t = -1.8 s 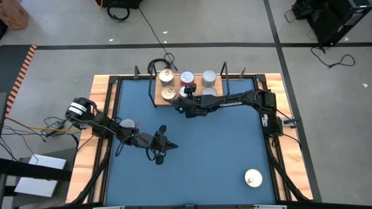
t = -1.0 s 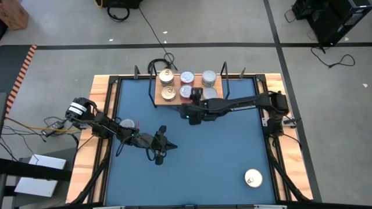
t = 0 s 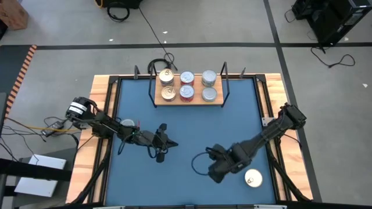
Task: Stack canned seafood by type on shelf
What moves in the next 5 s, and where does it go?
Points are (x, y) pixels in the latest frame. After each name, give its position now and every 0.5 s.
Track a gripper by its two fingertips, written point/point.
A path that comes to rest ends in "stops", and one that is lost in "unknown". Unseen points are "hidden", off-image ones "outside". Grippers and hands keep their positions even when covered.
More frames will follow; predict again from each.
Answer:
gold-lidded seafood can: (253, 178) (253, 178) (253, 178) (252, 176) (252, 175) hidden hidden hidden hidden (189, 163) (187, 167)
robot's left gripper: (178, 145)/(178, 145) (178, 141)/(178, 141) (178, 140)/(178, 140) (178, 140)/(178, 140) (178, 140)/(178, 140) (178, 140)/(178, 140) (178, 139)/(178, 140) (175, 141)/(175, 142) (174, 146)/(174, 147) (173, 150)/(173, 151) (173, 152)/(173, 153)
robot's right gripper: (220, 167)/(223, 163) (236, 182)/(242, 178) (242, 183)/(247, 180) (245, 180)/(247, 179) (246, 178)/(246, 178) (239, 170)/(239, 170) (226, 164)/(226, 163) (210, 158)/(210, 158) (198, 156)/(198, 156) (191, 150)/(191, 150) (194, 150)/(194, 147)

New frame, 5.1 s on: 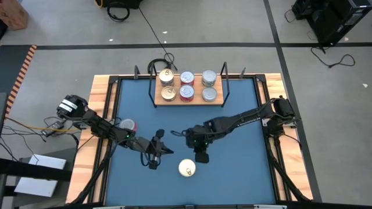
gold-lidded seafood can: (187, 167) (187, 167) (187, 167) (187, 167) (189, 163) (187, 155) (187, 148) (188, 147) (187, 147) (187, 146) (184, 145)
robot's left gripper: (173, 153)/(173, 153) (173, 151)/(173, 151) (174, 151)/(174, 151) (174, 151)/(174, 151) (174, 151)/(173, 151) (173, 151)/(173, 151) (172, 153)/(172, 154) (178, 151)/(177, 155) (181, 151)/(179, 155) (184, 150)/(182, 153) (182, 151)/(182, 151)
robot's right gripper: (194, 152)/(194, 148) (191, 162)/(191, 162) (193, 162)/(193, 162) (191, 164)/(191, 164) (190, 156)/(190, 156) (189, 149)/(189, 149) (189, 142)/(189, 142) (190, 146)/(190, 144) (195, 143)/(195, 139) stops

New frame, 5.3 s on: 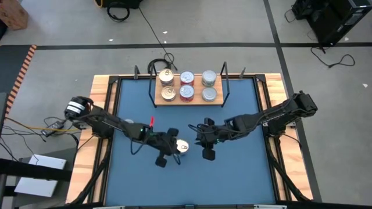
gold-lidded seafood can: (181, 147) (182, 146) (184, 144) (184, 142) (184, 139) (182, 131) (174, 114) (169, 100) (167, 93) stops
robot's left gripper: (180, 153)/(180, 153) (183, 148)/(183, 148) (184, 146)/(184, 146) (185, 143)/(185, 143) (185, 143)/(185, 143) (176, 140)/(176, 143) (161, 139)/(161, 141) stops
robot's right gripper: (196, 144)/(196, 141) (193, 153)/(192, 145) (190, 154)/(190, 141) (188, 150)/(188, 139) (187, 146)/(186, 139) (185, 140)/(185, 133) (177, 121)/(177, 115) (170, 105)/(168, 99) (170, 97)/(168, 91) stops

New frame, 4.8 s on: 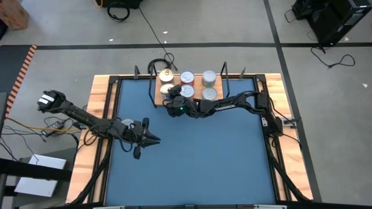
robot's left gripper: (160, 140)/(160, 142) (160, 142)/(159, 144) (160, 142)/(159, 144) (160, 142)/(159, 144) (160, 142)/(159, 145) (160, 143)/(159, 145) (153, 142)/(153, 142) (137, 136)/(137, 137) (133, 129)/(134, 131) (129, 127)/(131, 129) (129, 126)/(132, 131)
robot's right gripper: (170, 97)/(169, 91) (171, 98)/(170, 89) (170, 99)/(170, 88) (170, 99)/(171, 89) (173, 93)/(173, 93) (174, 94)/(174, 93) (169, 120)/(169, 120) (176, 139)/(176, 139) (185, 134)/(185, 134) stops

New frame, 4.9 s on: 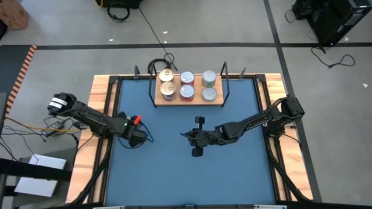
silver can with red label: hidden hidden hidden (150, 136) hidden hidden hidden (159, 141) (169, 142) (177, 141) (184, 141)
robot's left gripper: (129, 126)/(132, 131) (129, 126)/(131, 129) (130, 128)/(130, 128) (144, 134)/(144, 134) (158, 148)/(158, 148) (157, 141)/(157, 141) (142, 137)/(142, 137) (151, 139)/(151, 139) (160, 143)/(160, 143) (169, 144)/(169, 144) (178, 146)/(178, 146)
robot's right gripper: (185, 134)/(185, 134) (185, 135)/(185, 135) (186, 135)/(186, 135) (186, 138)/(186, 138) (189, 140)/(189, 139) (191, 140)/(191, 140) (193, 141)/(193, 141) (193, 141)/(193, 141) (194, 143)/(194, 143) (194, 146)/(194, 146) (191, 142)/(191, 140)

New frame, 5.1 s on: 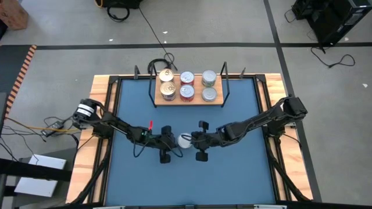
robot's right gripper: (191, 144)/(191, 141) (191, 153)/(190, 148) (191, 149)/(190, 146) (189, 147)/(189, 143) (189, 144)/(188, 141) (189, 143)/(189, 143) (186, 142)/(186, 142) (188, 138)/(188, 138) (190, 136)/(191, 130) (191, 142)/(194, 131) (188, 144)/(190, 133)

